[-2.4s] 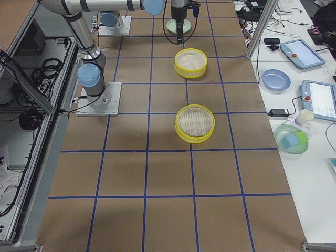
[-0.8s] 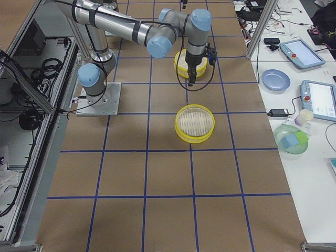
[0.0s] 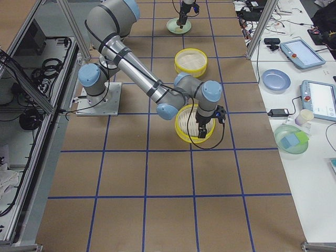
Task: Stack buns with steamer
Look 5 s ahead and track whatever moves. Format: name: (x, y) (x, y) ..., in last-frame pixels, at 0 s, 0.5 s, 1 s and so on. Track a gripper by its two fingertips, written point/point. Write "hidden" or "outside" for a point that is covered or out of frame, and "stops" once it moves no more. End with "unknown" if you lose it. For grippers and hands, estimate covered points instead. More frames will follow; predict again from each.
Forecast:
yellow steamer tray: (195, 124) (195, 124) (194, 124) (193, 123) (193, 120) (193, 116) (195, 108) (197, 101) (198, 87) (196, 69) (192, 59)
white bun: (180, 28) (180, 28) (182, 28) (189, 29) (192, 35) (191, 45) hidden hidden hidden hidden hidden
robot's left gripper: (179, 24)/(181, 29) (178, 27)/(180, 32) (183, 27)/(183, 28) (189, 26)/(190, 27) (194, 35)/(194, 35) (192, 46)/(192, 46) (189, 49)/(192, 50) (189, 47)/(194, 48) (194, 34)/(200, 36) (194, 12)/(198, 17) (190, 5)/(192, 10)
robot's right gripper: (197, 126)/(199, 140) (195, 133)/(197, 145) (195, 136)/(197, 145) (197, 139)/(197, 141) (198, 136)/(198, 137) (199, 131)/(199, 133) (202, 117)/(202, 119) (201, 110)/(202, 111) (200, 99)/(200, 100) (196, 79)/(196, 80) (191, 67)/(191, 68)

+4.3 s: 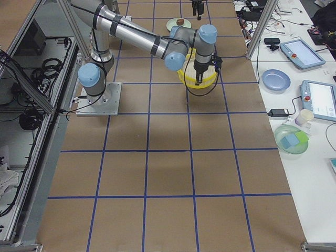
yellow steamer tray: (197, 72) (194, 62) (191, 56) stops
robot's left gripper: (195, 17)/(200, 21) (192, 4)/(194, 10) (184, 11)/(186, 17) (180, 17)/(181, 23) (178, 19)/(180, 26) (180, 22)/(180, 24) (186, 19)/(187, 20) (191, 20)/(191, 21) (192, 25)/(192, 25) (194, 29)/(194, 29) (193, 38)/(194, 38)
robot's right gripper: (198, 84)/(198, 86) (192, 69)/(192, 69) (191, 66)/(191, 67) (192, 67)/(192, 68) (192, 67)/(192, 67) (191, 66)/(191, 67) (191, 66)/(191, 67) (191, 67)/(191, 68) (191, 67)/(190, 68) (196, 60)/(195, 68) (192, 39)/(192, 50)

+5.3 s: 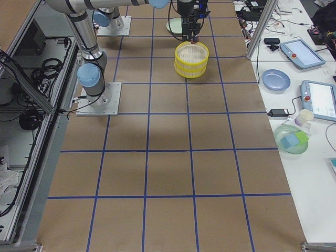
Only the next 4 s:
brown bun: (194, 40) (193, 44) (192, 48) (191, 52) stops
robot's left gripper: (191, 42)/(195, 42) (190, 40)/(198, 40) (193, 29)/(199, 31) (191, 7)/(194, 12) outside outside outside/(184, 0) stops

